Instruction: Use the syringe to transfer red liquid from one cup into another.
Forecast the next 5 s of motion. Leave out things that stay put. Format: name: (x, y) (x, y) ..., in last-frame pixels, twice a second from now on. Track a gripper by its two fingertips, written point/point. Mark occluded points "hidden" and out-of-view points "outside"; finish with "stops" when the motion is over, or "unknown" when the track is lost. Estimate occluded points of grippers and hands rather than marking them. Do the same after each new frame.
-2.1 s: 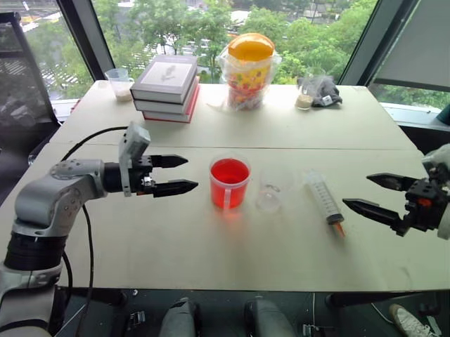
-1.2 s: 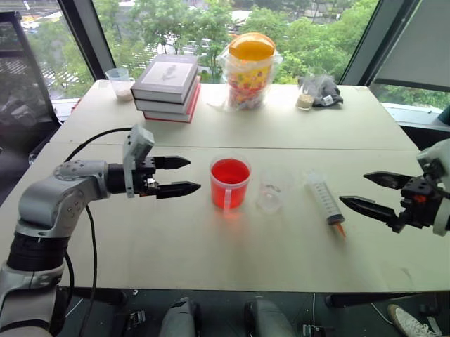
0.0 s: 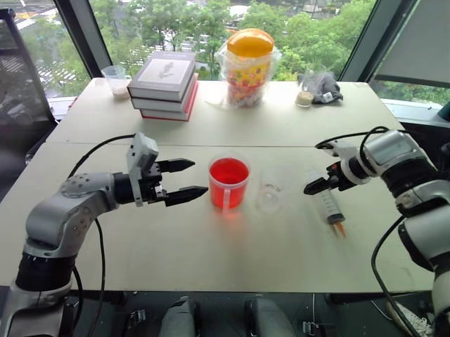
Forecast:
clear syringe with orange tip: (324, 199) (333, 201) (339, 111) (294, 114) (250, 136) (231, 146) (231, 146) (234, 146) (238, 144) (237, 144) (237, 140)
left gripper: (195, 163)/(209, 189) (194, 163)/(208, 187) (194, 150)/(207, 174) (203, 134)/(215, 160) (215, 118)/(225, 144) (228, 112)/(236, 140) (237, 113)/(242, 134) (243, 118)/(247, 122) (247, 112)/(250, 117) (246, 110)/(250, 114) (240, 104)/(246, 119)
right gripper: (307, 186)/(304, 192) (320, 180)/(311, 194) (330, 100)/(324, 103) (295, 98)/(281, 104) (256, 120)/(238, 132) (239, 131)/(218, 145) (239, 133)/(218, 146) (242, 134)/(220, 144) (245, 134)/(223, 144) (244, 135)/(222, 146) (244, 131)/(222, 143)

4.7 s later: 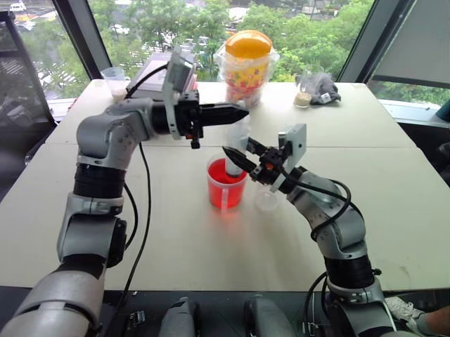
clear syringe with orange tip: (237, 143) (236, 137) (253, 110) (281, 114) (290, 132) (285, 138) (283, 143) (281, 148) (279, 153) (284, 148) (303, 118)
left gripper: (245, 109)/(250, 113) (237, 101)/(244, 122) (218, 106)/(227, 128) (222, 102)/(232, 125) (258, 75)/(270, 100) (280, 75)/(292, 96) (291, 92)/(298, 102) (293, 104)/(298, 109) (290, 110)/(294, 115) (271, 99)/(278, 121) (231, 116)/(238, 139)
right gripper: (243, 135)/(222, 147) (244, 128)/(222, 140) (261, 105)/(237, 116) (288, 111)/(263, 120) (297, 127)/(273, 135) (293, 131)/(269, 139) (291, 134)/(268, 143) (289, 135)/(266, 145) (288, 137)/(265, 148) (293, 134)/(269, 143) (312, 105)/(290, 111)

